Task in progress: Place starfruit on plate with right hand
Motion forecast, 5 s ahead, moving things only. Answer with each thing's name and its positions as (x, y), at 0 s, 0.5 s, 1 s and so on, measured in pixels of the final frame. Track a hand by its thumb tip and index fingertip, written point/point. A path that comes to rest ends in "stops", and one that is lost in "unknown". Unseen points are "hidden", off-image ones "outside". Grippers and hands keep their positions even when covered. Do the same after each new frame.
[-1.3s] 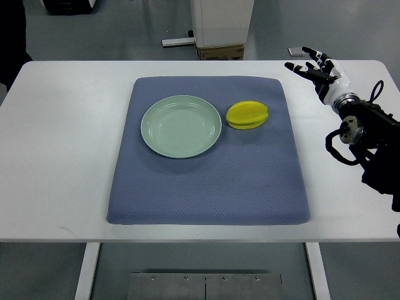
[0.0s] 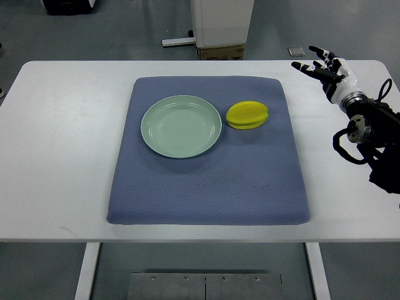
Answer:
yellow starfruit: (247, 115) (247, 115) (247, 115) (247, 115) (247, 115) (248, 116) (249, 117) (241, 98) (222, 82) (202, 101) (194, 124)
five-fingered robot hand: (292, 64)/(310, 47) (296, 65)/(314, 47) (286, 67)/(303, 43) (262, 95)/(268, 66) (238, 123)/(232, 89) (235, 127)/(229, 97) (238, 126)/(233, 102) (229, 106)/(225, 84) (210, 90)/(206, 67) (191, 111)/(184, 88) (183, 132)/(173, 109)

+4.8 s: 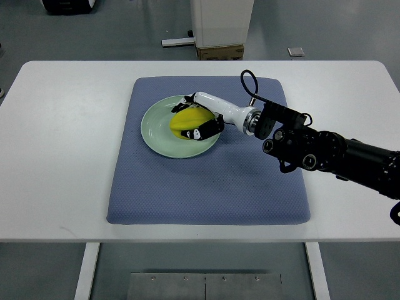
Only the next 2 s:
five-fingered robot hand: (182, 133)/(173, 111) (186, 131)/(174, 105) (184, 110)/(179, 73) (223, 89)/(231, 62) (259, 73)/(279, 57)

